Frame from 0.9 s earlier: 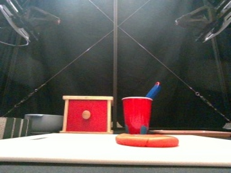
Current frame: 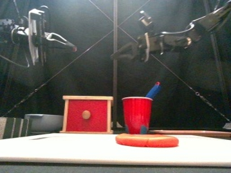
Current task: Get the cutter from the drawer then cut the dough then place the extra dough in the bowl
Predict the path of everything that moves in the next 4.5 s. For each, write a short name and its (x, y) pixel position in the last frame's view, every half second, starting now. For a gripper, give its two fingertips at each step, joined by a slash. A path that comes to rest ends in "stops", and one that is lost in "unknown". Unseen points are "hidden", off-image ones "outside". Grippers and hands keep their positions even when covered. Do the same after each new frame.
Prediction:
robot's left gripper: (75, 52)/(75, 52) (79, 79)/(80, 78) (76, 103)/(86, 87) (83, 114)/(95, 97) (79, 120)/(92, 103) (81, 124)/(93, 108) (84, 124)/(94, 111) (83, 126)/(94, 113) (81, 127)/(93, 113) (76, 128)/(90, 113)
robot's right gripper: (114, 54)/(114, 54) (82, 82)/(82, 82) (80, 93)/(80, 93) (79, 94)/(79, 94) (77, 93)/(78, 93) (76, 92)/(76, 92) stops

